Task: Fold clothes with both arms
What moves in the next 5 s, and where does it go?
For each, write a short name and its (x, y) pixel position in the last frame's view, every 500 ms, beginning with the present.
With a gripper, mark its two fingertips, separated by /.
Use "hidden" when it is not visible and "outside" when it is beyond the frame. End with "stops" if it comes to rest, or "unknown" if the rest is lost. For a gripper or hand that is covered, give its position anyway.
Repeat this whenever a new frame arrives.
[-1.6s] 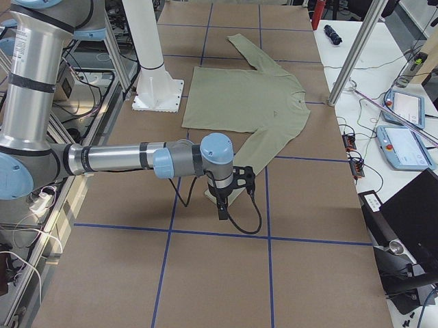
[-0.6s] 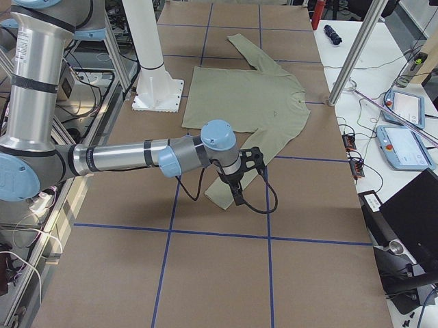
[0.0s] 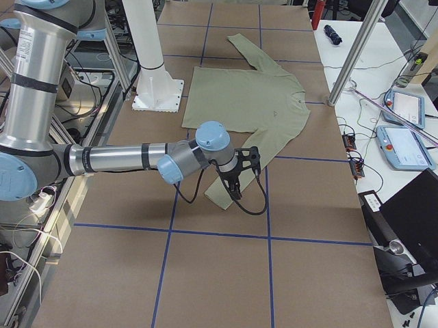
olive green long-sleeve shirt: (249, 107) (249, 107) (249, 107) (249, 107) (249, 107) (249, 107) (249, 106) (250, 103) (249, 100) (249, 97) (248, 97)
robot's right gripper: (237, 174)/(239, 196) (234, 179)/(233, 199) (229, 191)/(228, 207) (225, 197)/(225, 210) (226, 199)/(226, 212) (227, 202)/(227, 204) (229, 182)/(229, 182) (244, 138)/(244, 138) (268, 90)/(268, 90) (280, 58)/(280, 58) (270, 57)/(270, 57)

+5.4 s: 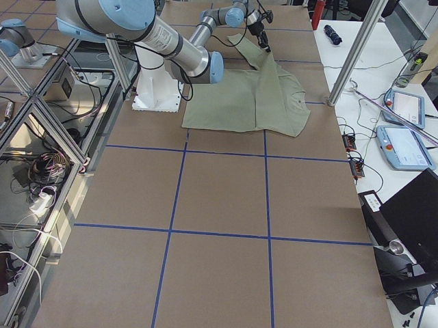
robot's left gripper: outside outside outside outside (245, 5)/(238, 11) (238, 20)/(231, 26) (233, 31)/(225, 37) (231, 34)/(225, 39) (231, 36)/(226, 40) (231, 37)/(226, 40) (229, 39)/(229, 40)
robot's right gripper: (269, 52)/(269, 52) (272, 51)/(271, 54) (279, 40)/(276, 50) (289, 50)/(288, 60) (284, 90)/(289, 104) (273, 121)/(280, 137) (266, 124)/(274, 141) stops

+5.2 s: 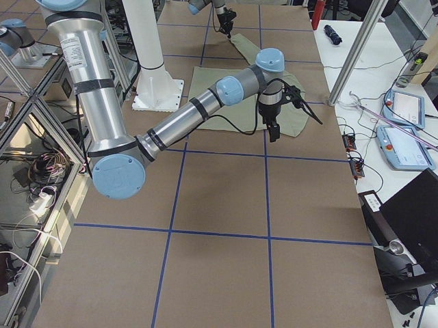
robot's left gripper: (229, 39)/(229, 39) (237, 35)/(236, 36) (260, 32)/(260, 32) (279, 38)/(279, 38) (273, 66)/(273, 66) (261, 90)/(259, 91) (255, 90)/(246, 95) (261, 69)/(253, 74) (269, 39)/(259, 46) (266, 31)/(256, 36) (265, 31)/(255, 36)
robot's right gripper: (265, 124)/(272, 141) (264, 127)/(271, 144) (264, 127)/(271, 145) (265, 128)/(271, 145) (266, 128)/(272, 145) (266, 128)/(272, 146) (266, 126)/(272, 143) (267, 107)/(272, 122) (273, 90)/(275, 100) (270, 87)/(271, 95) (265, 90)/(266, 95)

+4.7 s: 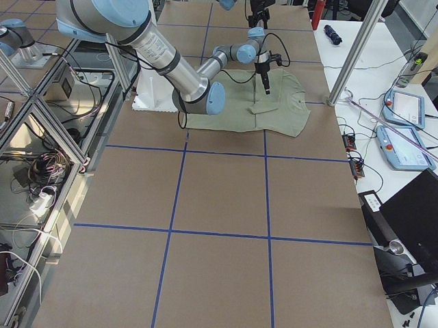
robot's left gripper: (265, 31)/(255, 36) (265, 31)/(255, 36) (264, 32)/(255, 37) (264, 32)/(255, 37) (264, 32)/(255, 37) (264, 32)/(255, 37) (264, 32)/(254, 37) (264, 31)/(256, 36) (250, 36)/(245, 41) (227, 48)/(224, 52) (207, 61)/(206, 64)
robot's right gripper: (266, 88)/(268, 94) (263, 93)/(265, 98) (260, 97)/(262, 101) (261, 100)/(262, 102) (264, 101)/(264, 101) (272, 115)/(273, 115) (277, 122)/(277, 122) (272, 109)/(276, 116) (248, 100)/(248, 113) (214, 99)/(210, 113) (203, 97)/(198, 111)

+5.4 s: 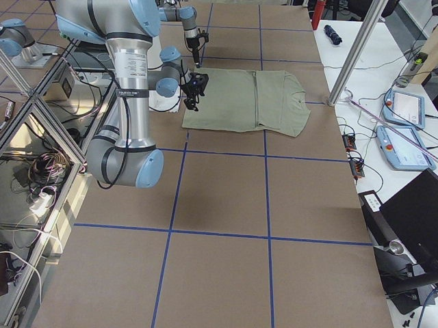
robot's left gripper: (199, 65)/(198, 69) (198, 67)/(197, 70) (197, 68)/(197, 71) (197, 69)/(197, 71) (197, 69)/(197, 69) (197, 63)/(197, 63) (200, 57)/(200, 57) stops
robot's right gripper: (203, 97)/(197, 111) (203, 97)/(197, 111) (203, 98)/(197, 111) (203, 98)/(197, 112) (204, 102)/(198, 115) (203, 105)/(197, 117) (193, 108)/(187, 119) (190, 117)/(183, 127) (188, 121)/(183, 129) (187, 122)/(183, 129) (186, 124)/(184, 128)

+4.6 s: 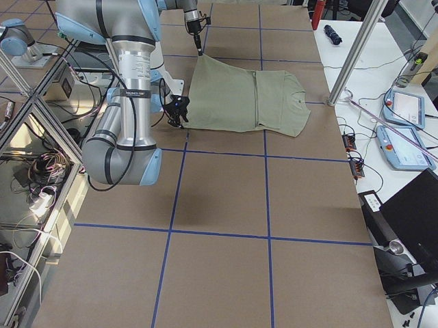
olive green long-sleeve shirt: (245, 99) (245, 99) (244, 97) (239, 93) (244, 95) (249, 97) (253, 98) (254, 99) stops
robot's left gripper: (201, 57)/(201, 57) (201, 57)/(201, 57) (201, 55)/(201, 55) (192, 36)/(192, 36) (201, 40)/(201, 40) (239, 43)/(239, 44) (259, 47)/(259, 47) (273, 61)/(273, 61) (279, 60)/(279, 60) (278, 61)/(278, 62) (271, 58)/(270, 64)
robot's right gripper: (187, 122)/(183, 129) (186, 125)/(185, 127) (188, 117)/(187, 118) (180, 99)/(180, 100) (192, 89)/(192, 89) (227, 93)/(227, 94) (260, 99)/(259, 100) (277, 110)/(277, 111) (284, 117)/(284, 118) (282, 119)/(282, 122) (282, 111)/(283, 122)

